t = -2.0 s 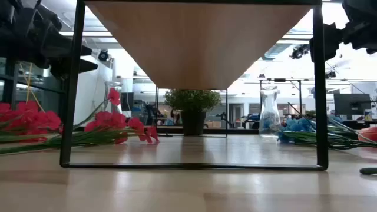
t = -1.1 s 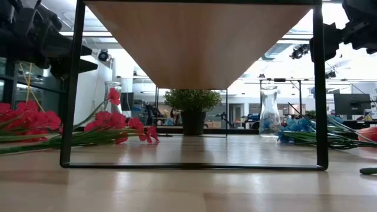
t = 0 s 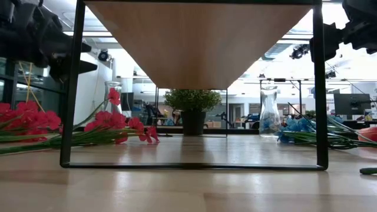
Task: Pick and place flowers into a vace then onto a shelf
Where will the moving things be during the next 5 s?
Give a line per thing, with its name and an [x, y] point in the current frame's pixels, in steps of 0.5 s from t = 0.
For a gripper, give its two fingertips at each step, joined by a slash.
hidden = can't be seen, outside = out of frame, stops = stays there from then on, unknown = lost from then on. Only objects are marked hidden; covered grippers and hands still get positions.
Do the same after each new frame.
robot's left gripper: [100, 63]/[95, 41] [98, 61]/[97, 27] outside outside outside outside outside outside outside outside outside
robot's right gripper: [346, 1]/[316, 21] outside/[316, 17] outside outside outside outside outside outside stops

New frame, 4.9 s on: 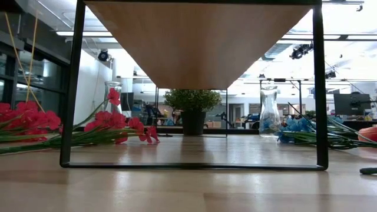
bunch of small red flowers: [27, 122] [27, 122] [27, 122] [27, 122] [27, 122] [27, 123] [27, 124] [27, 124] [27, 124] [29, 124] [37, 125]

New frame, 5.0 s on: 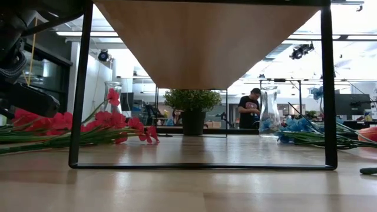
dark red rose with stem: hidden hidden hidden hidden [19, 63] [23, 51] [40, 33] [71, 14] hidden hidden hidden
robot's left gripper: outside outside outside outside outside outside [35, 19]/[37, 19] outside outside outside outside

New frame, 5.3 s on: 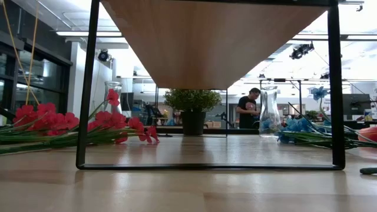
dark red rose with stem: hidden hidden hidden hidden hidden hidden hidden hidden [107, 11] [114, 20] [118, 31]
robot's left gripper: outside outside outside outside outside outside outside outside outside outside [127, 0]/[127, 0]

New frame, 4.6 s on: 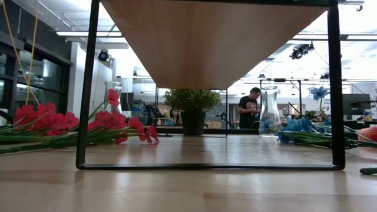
dark red rose with stem: [116, 22] [119, 33] [115, 34] [115, 37] [119, 41] [122, 44] [124, 47] [122, 54] [120, 57] stops
robot's left gripper: outside [124, 4]/[124, 4] [116, 15]/[116, 15] [116, 22]/[117, 22] [120, 30]/[121, 30] [123, 34]/[124, 34] [127, 38]/[128, 37] [125, 45]/[125, 45] [122, 49]/[123, 49] [121, 52]/[122, 52] [123, 54]/[124, 54]

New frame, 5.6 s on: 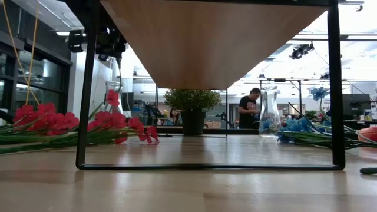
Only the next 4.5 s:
dark red rose with stem: [120, 61] [120, 61] [121, 66] [125, 75] stops
robot's left gripper: [122, 55]/[125, 55] [121, 55]/[125, 55] [121, 54]/[127, 54] [118, 53]/[131, 53] [115, 34]/[129, 33] [110, 13]/[123, 6] outside outside outside outside

